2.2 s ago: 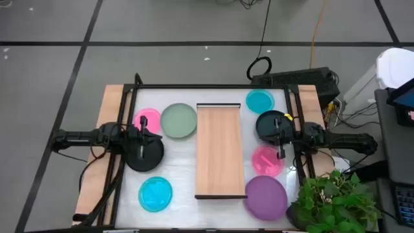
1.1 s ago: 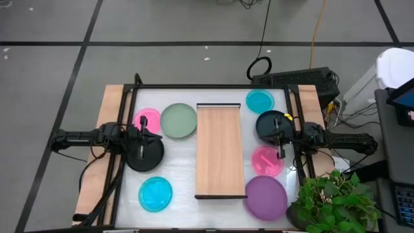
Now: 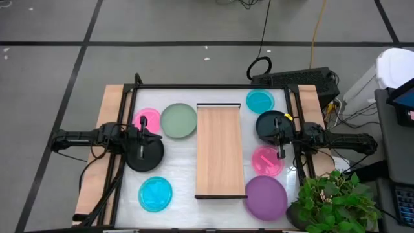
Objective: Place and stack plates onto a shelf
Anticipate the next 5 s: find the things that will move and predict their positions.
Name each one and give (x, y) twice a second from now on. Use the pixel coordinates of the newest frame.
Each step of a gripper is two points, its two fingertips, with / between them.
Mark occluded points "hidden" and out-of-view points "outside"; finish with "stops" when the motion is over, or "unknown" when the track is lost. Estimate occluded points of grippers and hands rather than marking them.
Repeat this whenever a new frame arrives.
robot's left gripper: (162, 138)/(162, 138) (162, 138)/(162, 138) (162, 138)/(162, 138) (162, 138)/(162, 138) (162, 138)/(162, 138) (162, 138)/(162, 138) (162, 138)/(162, 138) (162, 138)/(162, 138) (162, 138)/(162, 138) (156, 130)/(156, 130) (164, 126)/(164, 127)
robot's right gripper: (259, 138)/(259, 138) (259, 138)/(259, 138) (259, 138)/(259, 138) (259, 138)/(259, 138) (259, 137)/(259, 137) (260, 133)/(260, 133) (260, 123)/(260, 123) (258, 120)/(258, 120) (255, 124)/(255, 124) (260, 129)/(260, 129) (261, 135)/(261, 135)

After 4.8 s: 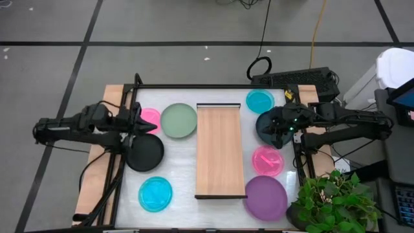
dark teal plate: (274, 128) (274, 128) (274, 128) (274, 128) (274, 128) (274, 128) (274, 128) (274, 125) (273, 125) (271, 121) (263, 114)
robot's left gripper: (159, 127)/(159, 127) (174, 128)/(174, 128) (184, 140)/(184, 140) (187, 146)/(187, 146) stops
robot's right gripper: (260, 132)/(260, 132) (259, 139)/(259, 139) (259, 140)/(259, 140) (254, 138)/(255, 137) (252, 136)/(257, 132) (255, 135)/(260, 132) (256, 135)/(260, 132) (260, 134)/(260, 134) (261, 135)/(261, 135) (262, 133)/(262, 132) (255, 131)/(255, 131)

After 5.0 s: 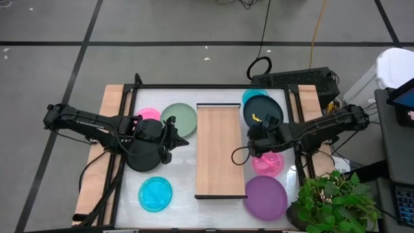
dark teal plate: (263, 114) (258, 110) (237, 112) (219, 120) (213, 123) (216, 125) (217, 127) stops
robot's left gripper: (189, 144)/(189, 144) (189, 144)/(189, 144) (191, 151)/(191, 151) (189, 155)/(189, 155) (188, 159)/(188, 159) stops
robot's right gripper: (255, 131)/(255, 131) (252, 130)/(252, 130) (236, 132)/(236, 132) (225, 141)/(225, 141) (223, 141)/(223, 141) (227, 143)/(227, 143) (228, 143)/(228, 142) (229, 141)/(229, 140) (233, 139)/(232, 138) (233, 139)/(232, 137) (232, 144)/(230, 138)

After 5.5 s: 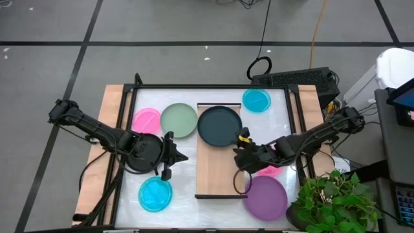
robot's left gripper: (188, 159)/(188, 159) (188, 159)/(188, 159) (183, 161)/(183, 161) (179, 160)/(179, 161) (165, 185)/(165, 185) (151, 209)/(151, 209) (142, 211)/(142, 211) (146, 207)/(145, 209) (149, 206)/(143, 215) (149, 206)/(145, 212) (153, 205)/(152, 207)
robot's right gripper: (233, 149)/(231, 142) (236, 156)/(235, 148) (244, 155)/(244, 147) (245, 155)/(245, 147) (245, 159)/(244, 151) (242, 161)/(241, 152) stops

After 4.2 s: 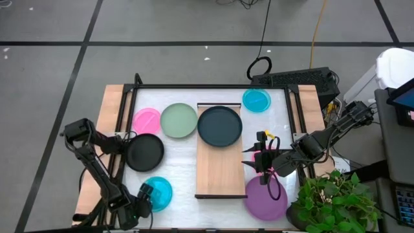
translucent blue plate: (155, 194) (158, 191) (161, 189) (163, 187) (166, 184) (167, 179) (171, 170) (181, 164) (194, 167) (201, 170) (206, 171)
robot's left gripper: (149, 205)/(144, 214) (149, 207)/(147, 210) (153, 205)/(153, 205) (154, 203)/(154, 203) (156, 199)/(156, 199) (158, 196)/(158, 196) (161, 186)/(161, 186) (170, 178)/(170, 178) (181, 181)/(181, 181) (185, 182)/(185, 182) (191, 180)/(191, 180)

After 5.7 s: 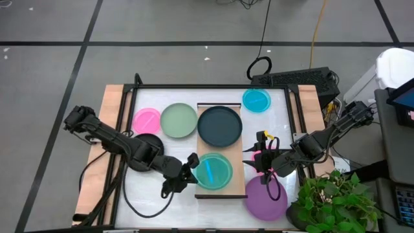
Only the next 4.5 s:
translucent blue plate: (212, 171) (215, 168) (218, 167) stops
robot's left gripper: (197, 182)/(197, 182) (202, 179)/(201, 180) (204, 179)/(203, 179) (206, 178)/(205, 179) (208, 177)/(207, 179) (209, 177)/(207, 180) (210, 169)/(208, 173) (205, 155)/(204, 160) (201, 155)/(201, 160) (198, 153)/(197, 158)
robot's right gripper: (242, 160)/(242, 152) (242, 160)/(242, 152) (242, 160)/(242, 152) (243, 160)/(242, 152) (243, 160)/(242, 152) (243, 160)/(242, 152) (243, 160)/(242, 152) (244, 162)/(244, 153) (247, 175)/(246, 166) (248, 183)/(247, 174)

